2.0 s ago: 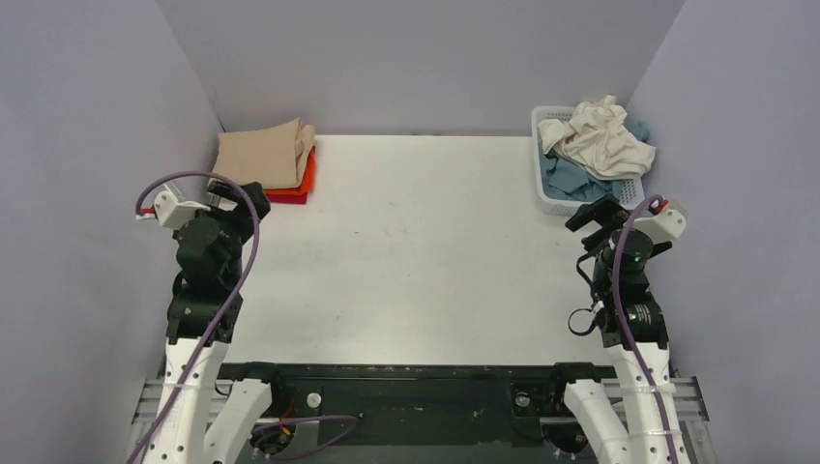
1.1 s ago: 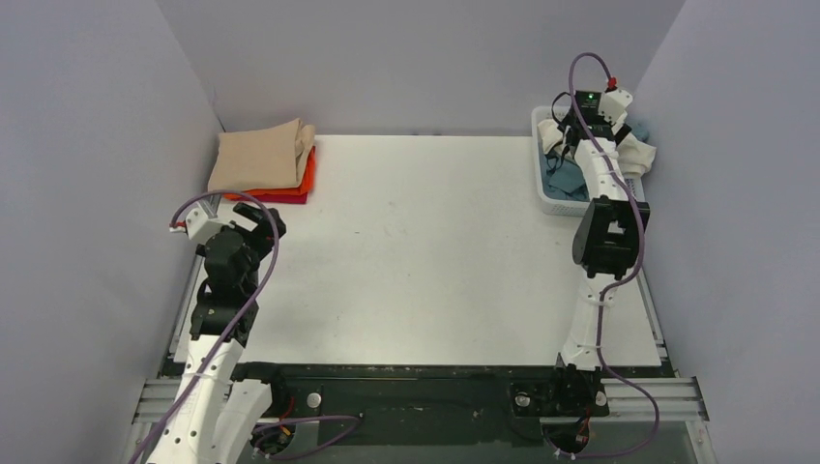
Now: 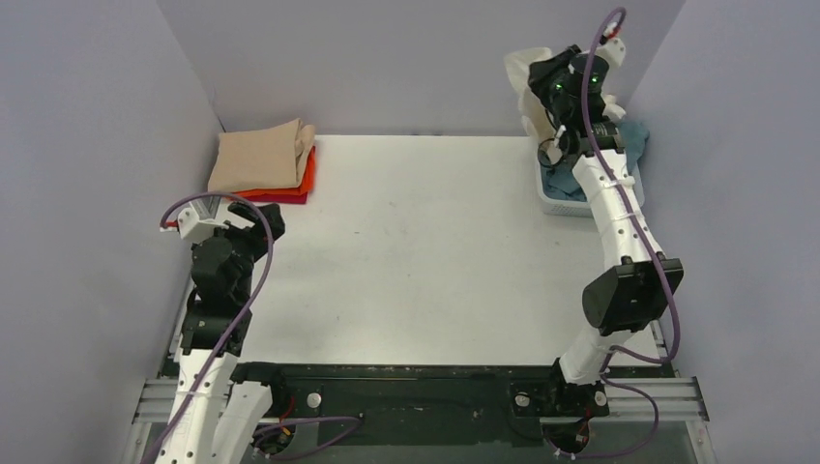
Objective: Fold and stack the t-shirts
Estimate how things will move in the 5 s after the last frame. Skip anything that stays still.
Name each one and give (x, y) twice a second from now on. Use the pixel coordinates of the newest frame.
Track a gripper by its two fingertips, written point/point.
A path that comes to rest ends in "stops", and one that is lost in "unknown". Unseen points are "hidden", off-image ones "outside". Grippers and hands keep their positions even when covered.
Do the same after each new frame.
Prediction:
cream t-shirt: (561, 105) (454, 147) (416, 235) (441, 272) (457, 268) (466, 263) (466, 263) (457, 261) (414, 246) (404, 224) (412, 172)
robot's left gripper: (248, 227)/(274, 204) (255, 239)/(278, 216) (246, 249)/(269, 224) (277, 259)/(301, 235) (322, 275)/(349, 258) (354, 286)/(378, 276) (380, 277)/(380, 277) (351, 253)/(351, 253) (288, 171)/(288, 171) (253, 115)/(253, 115) (275, 16)/(275, 16)
robot's right gripper: (538, 60)/(538, 60) outside (420, 69)/(420, 69) (555, 173)/(555, 173) (520, 190)/(558, 207) (475, 295)/(508, 304) (450, 306)/(471, 309) (481, 276)/(481, 276) (552, 200)/(552, 200) (574, 120)/(574, 120) (551, 24)/(551, 24)

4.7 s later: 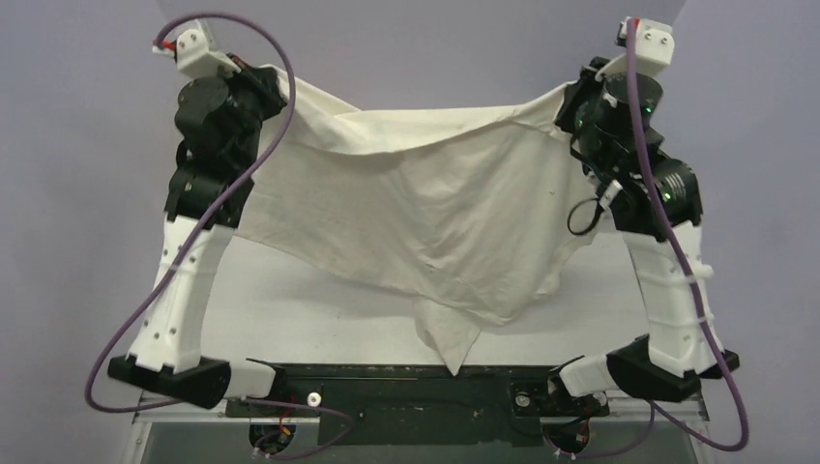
cream t-shirt: (416, 203) (408, 146) (415, 179) (425, 235) (427, 234) (433, 232) stops
robot's left gripper: (266, 68)/(266, 68) outside (309, 209)/(310, 209) (287, 273)/(314, 253) (300, 318)/(325, 298) (330, 300)/(330, 300) (354, 248)/(360, 245) (339, 257)/(370, 246) (348, 255)/(363, 248) (360, 255)/(360, 255) (338, 269)/(338, 269)
robot's right gripper: (571, 77)/(571, 77) (577, 14)/(577, 14) (522, 236)/(522, 236) (504, 268)/(539, 280) (496, 284)/(530, 294) (498, 291)/(532, 300) (503, 293)/(537, 303) (506, 294)/(541, 304) (507, 295)/(542, 305) (507, 295)/(542, 305) (514, 305)/(549, 318)

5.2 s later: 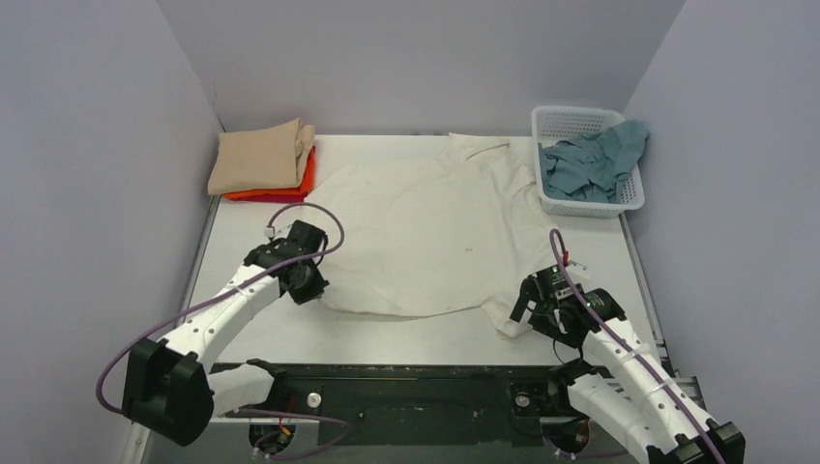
cream t-shirt: (432, 233) (419, 245) (415, 249) (415, 249) (418, 254) (421, 258) (422, 259) (422, 261) (421, 260) (420, 248) (420, 237)
robot's left gripper: (317, 295)/(317, 295) (277, 317)/(277, 317) (276, 330)/(276, 330) (278, 327)/(278, 327) (279, 324)/(279, 324) (281, 322)/(281, 322) (282, 320)/(282, 320) (279, 322)/(279, 322) (277, 320)/(277, 320) (283, 287)/(283, 287) (283, 271)/(283, 271)
robot's right gripper: (514, 313)/(547, 328) (507, 322)/(535, 337) (493, 329)/(514, 339) (512, 330)/(512, 330) (539, 316)/(550, 321) (487, 346)/(508, 349) (488, 360)/(499, 362) (485, 366)/(485, 366) (480, 350)/(480, 350) (494, 285)/(494, 285) (492, 256)/(492, 256)

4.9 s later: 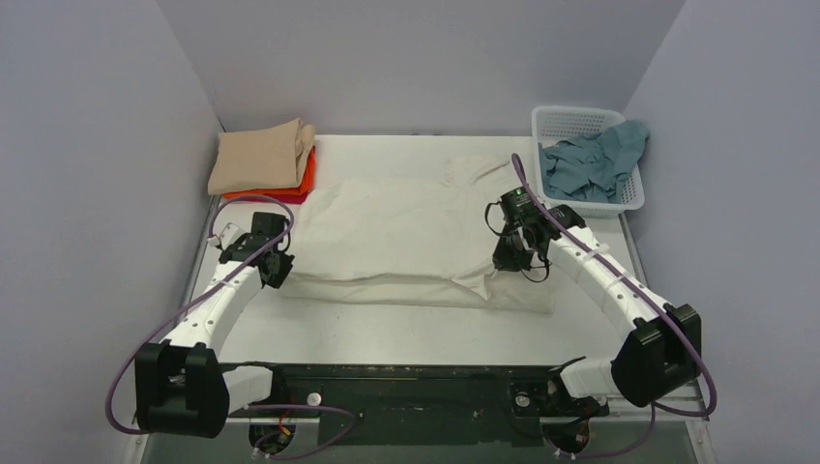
cream t-shirt: (420, 237) (420, 236) (420, 236) (420, 236) (420, 236) (420, 236) (420, 236) (420, 236) (422, 255) (422, 277) (422, 285)
robot's left gripper: (282, 273)/(282, 273) (276, 273)/(290, 251) (275, 258)/(295, 231) (290, 282)/(314, 257) (290, 278)/(313, 253) (295, 269)/(318, 244) (302, 274)/(326, 251) (305, 265)/(329, 243) (312, 281)/(338, 260) (290, 333)/(316, 307) (280, 308)/(308, 283)
robot's right gripper: (495, 262)/(495, 262) (488, 239)/(489, 240) (473, 239)/(504, 252) (450, 260)/(481, 266) (422, 203)/(447, 220) (458, 219)/(488, 234) (457, 203)/(485, 215) (465, 240)/(497, 249) (470, 275)/(501, 283) (472, 306)/(503, 316) (477, 292)/(513, 303)

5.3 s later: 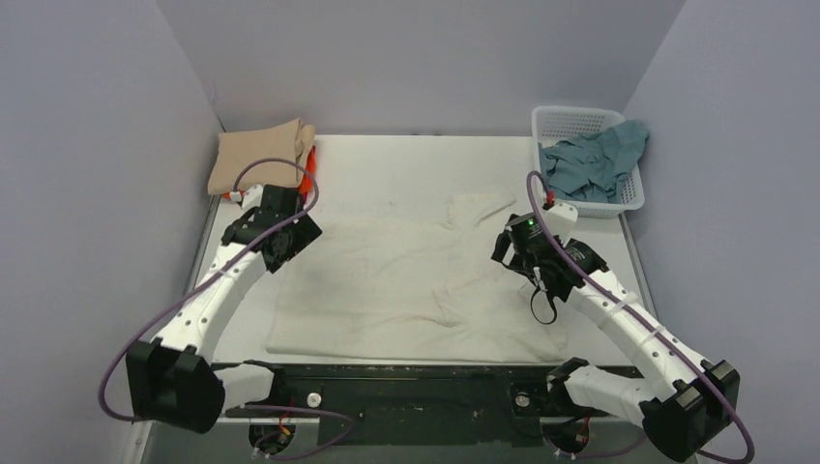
robot's left gripper: (282, 259)/(311, 236) (295, 222)/(321, 208) (303, 232)/(321, 223) (306, 231)/(306, 231) (307, 231)/(307, 231) (311, 228)/(311, 228) (310, 227)/(310, 227) (312, 226)/(312, 226) (299, 228)/(314, 219) (307, 227)/(327, 219) (321, 227)/(343, 222)
robot's right gripper: (500, 248)/(537, 264) (500, 215)/(535, 229) (492, 214)/(526, 226) (486, 207)/(518, 218) (480, 182)/(506, 192) (475, 188)/(498, 197) (486, 195)/(486, 195) (486, 188)/(486, 188) (485, 201)/(485, 201) stops

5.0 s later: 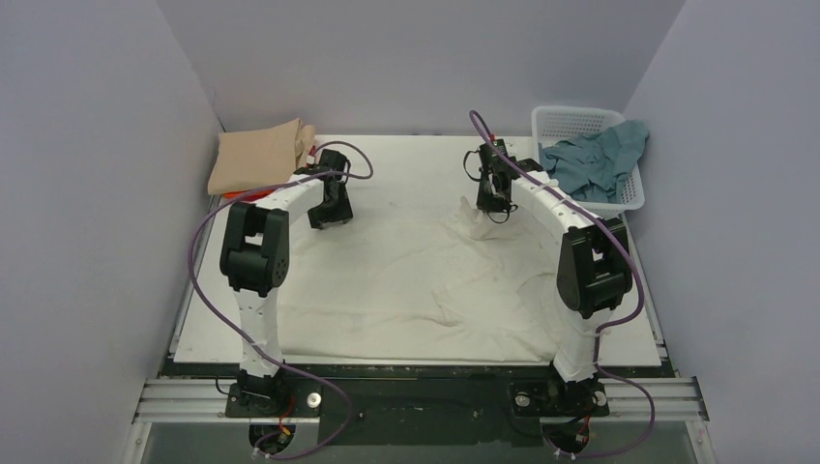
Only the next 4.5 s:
cream t-shirt: (422, 285) (422, 286) (422, 286) (422, 286) (421, 290) (417, 303) (416, 313) stops
robot's left gripper: (321, 227)/(343, 222) (315, 238)/(337, 234) (291, 237)/(314, 229) (310, 238)/(311, 237) (311, 246)/(311, 246) (307, 266)/(307, 266) (300, 282)/(300, 282) (292, 292)/(305, 282) (288, 283)/(312, 260) (350, 271)/(383, 264)
robot's right gripper: (485, 206)/(485, 206) (485, 207)/(485, 207) (485, 209)/(485, 209) (485, 209)/(485, 209) (490, 223)/(490, 223) (499, 248)/(499, 248) (508, 267)/(508, 267) (509, 282)/(509, 282) (497, 313)/(531, 321) (480, 284)/(512, 295)

